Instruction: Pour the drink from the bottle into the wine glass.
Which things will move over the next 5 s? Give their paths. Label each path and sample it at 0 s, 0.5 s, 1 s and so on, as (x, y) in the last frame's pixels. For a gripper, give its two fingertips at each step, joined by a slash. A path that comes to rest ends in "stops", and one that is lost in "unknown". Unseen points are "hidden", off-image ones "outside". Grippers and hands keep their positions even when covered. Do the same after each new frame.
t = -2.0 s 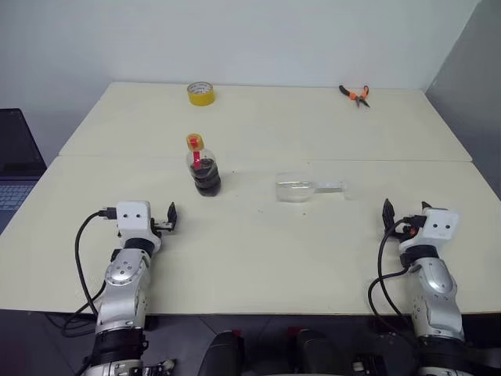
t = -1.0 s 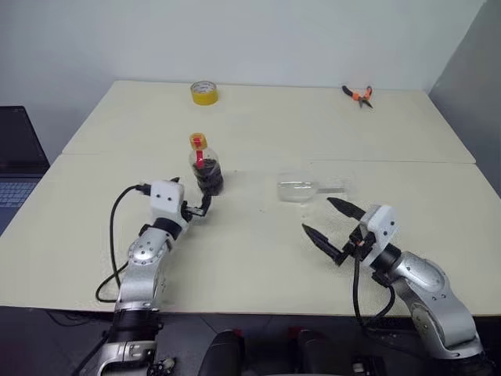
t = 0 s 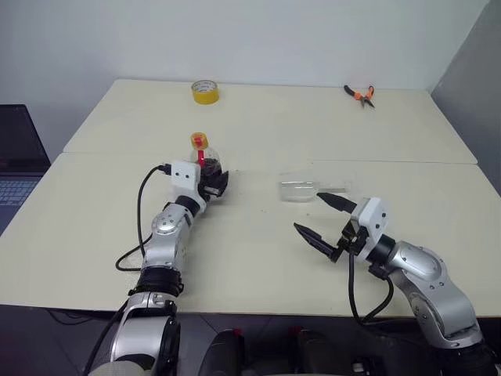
plastic bottle of dark drink: (208, 165) (212, 166) (243, 191) (272, 224) (274, 224) (275, 224) (277, 224) (280, 226) (279, 222) stops
yellow bottle cap: (200, 140) (204, 142) (244, 168) (284, 202) (288, 202) (289, 202) (290, 203) (294, 207) (292, 201) (294, 197) (294, 197)
left gripper: (196, 164)/(228, 171) (202, 166)/(226, 170) (241, 188)/(258, 198) (276, 219)/(287, 233) (278, 219)/(289, 233) (278, 218)/(289, 232) (280, 218)/(290, 233) (282, 219)/(292, 234) (281, 215)/(291, 230) stops
right gripper: (294, 223)/(316, 193) (293, 222)/(316, 193) (290, 219)/(315, 188) (282, 211)/(309, 181) (273, 209)/(300, 179) (276, 207)/(294, 185) (287, 208)/(295, 190) (305, 218)/(308, 189) (285, 206)/(306, 179) (278, 196)/(305, 178) (283, 197)/(295, 187)

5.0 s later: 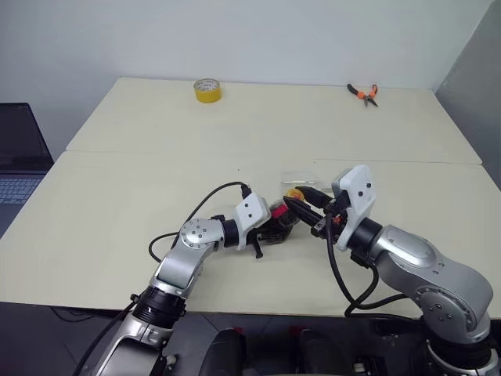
yellow bottle cap: (294, 197) (297, 199) (301, 201) (304, 199) stops
right gripper: (283, 197)/(295, 187) (299, 213)/(308, 195) (315, 230)/(320, 202) (297, 212)/(321, 178) (294, 196)/(322, 172) (320, 211)/(347, 188) (318, 215)/(344, 191) (316, 219)/(342, 193) (318, 220)/(343, 193) (316, 213)/(342, 187) (315, 207)/(341, 181)

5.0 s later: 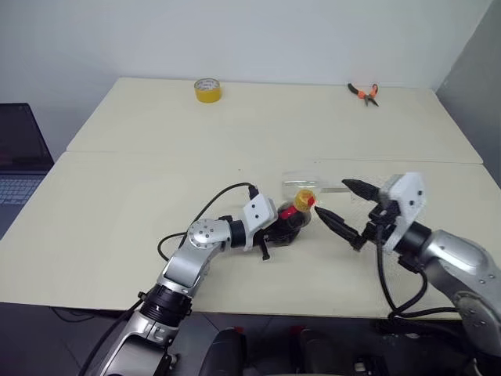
plastic bottle of dark drink: (290, 221) (291, 221) (291, 221) (292, 220) (292, 220) (296, 220) (297, 219) (281, 205) (224, 175) (198, 164) (191, 165)
yellow bottle cap: (305, 199) (306, 200) (307, 199) (305, 197) (329, 179) (377, 231) (384, 234) (384, 233) hidden hidden hidden
left gripper: (290, 214)/(300, 230) (292, 214)/(301, 230) (292, 214)/(301, 230) (292, 213)/(301, 229) (293, 213)/(302, 229) (297, 213)/(307, 230) (298, 212)/(309, 229) (281, 200)/(294, 216) (216, 172)/(236, 182) (187, 164)/(212, 169) (182, 178)/(214, 183)
right gripper: (315, 207)/(341, 181) (296, 211)/(319, 182) (288, 205)/(314, 181) (293, 193)/(304, 184) (317, 175)/(327, 169) (363, 228)/(378, 223) (363, 232)/(388, 226) (352, 231)/(382, 218) (289, 225)/(310, 192) (261, 223)/(279, 186) (274, 223)/(294, 189)

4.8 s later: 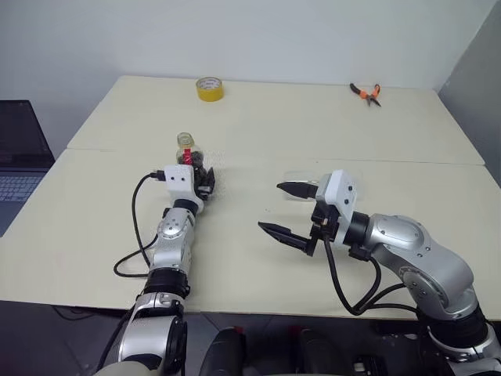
clear wine glass: (315, 187) (315, 187) (315, 187) (316, 175) (317, 163) (314, 152) (297, 156) (294, 167) (307, 175) (306, 176) (302, 177)
left gripper: (179, 164)/(212, 167) (186, 201)/(218, 208) (248, 193)/(268, 221) (250, 190)/(270, 218) (251, 187)/(271, 214) (244, 184)/(265, 211) (230, 185)/(250, 213) (226, 181)/(247, 209) (224, 177)/(245, 205) (226, 177)/(247, 205) (215, 181)/(239, 204)
right gripper: (258, 222)/(276, 186) (297, 225)/(321, 193) (332, 202)/(341, 171) (334, 188)/(342, 165) (337, 173)/(343, 158) (327, 166)/(333, 160) (293, 178)/(302, 176) (288, 185)/(298, 184) (286, 193)/(307, 189) (286, 199)/(312, 187) (291, 216)/(314, 195)

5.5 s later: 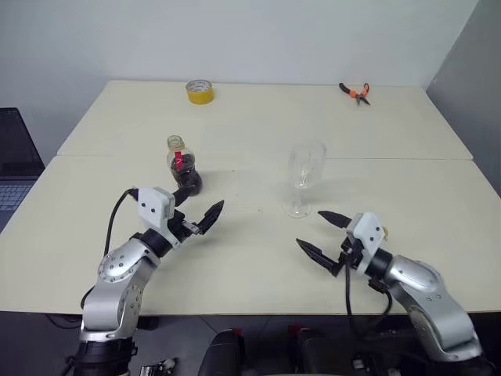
plastic bottle of dark drink: (184, 166) (187, 166) (189, 165) (190, 164) (210, 154) (255, 135) (278, 130) (285, 128) (288, 123) (291, 115) (292, 114)
left gripper: (194, 186)/(224, 200) (173, 180)/(209, 187) (171, 171)/(207, 175) (177, 164)/(207, 168) (200, 154)/(221, 161) (246, 132)/(260, 145) (270, 122)/(277, 137) (276, 116)/(279, 132) (282, 110)/(279, 126) (287, 103)/(280, 119) (288, 101)/(281, 117)
right gripper: (296, 239)/(318, 211) (294, 240)/(313, 208) (290, 238)/(308, 203) (289, 237)/(309, 201) (292, 228)/(316, 194) (302, 211)/(331, 181) (311, 195)/(345, 170) (312, 189)/(347, 165) (311, 192)/(346, 168) (311, 194)/(345, 171) (310, 195)/(344, 171)

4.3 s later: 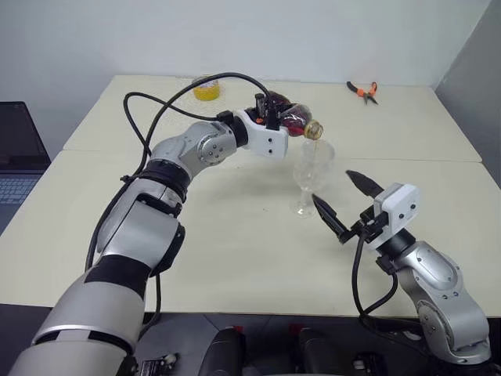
plastic bottle of dark drink: (291, 116) (292, 115) (292, 114) (289, 112) (287, 110) (287, 109) (287, 109) (287, 110) (280, 115) (245, 128) (211, 142)
left gripper: (287, 103)/(280, 119) (288, 102)/(281, 118) (289, 100)/(281, 117) (287, 98)/(279, 115) (286, 96)/(277, 113) (285, 95)/(277, 112) (285, 95)/(276, 111) (285, 95)/(277, 112) (277, 102)/(272, 118) (239, 123)/(247, 134) (200, 143)/(222, 150)
right gripper: (312, 193)/(346, 171) (311, 194)/(344, 171) (310, 195)/(343, 172) (309, 193)/(342, 170) (308, 192)/(342, 168) (307, 192)/(340, 168) (307, 192)/(340, 168) (307, 192)/(340, 168) (304, 195)/(336, 169) (293, 209)/(321, 177) (283, 222)/(306, 184)

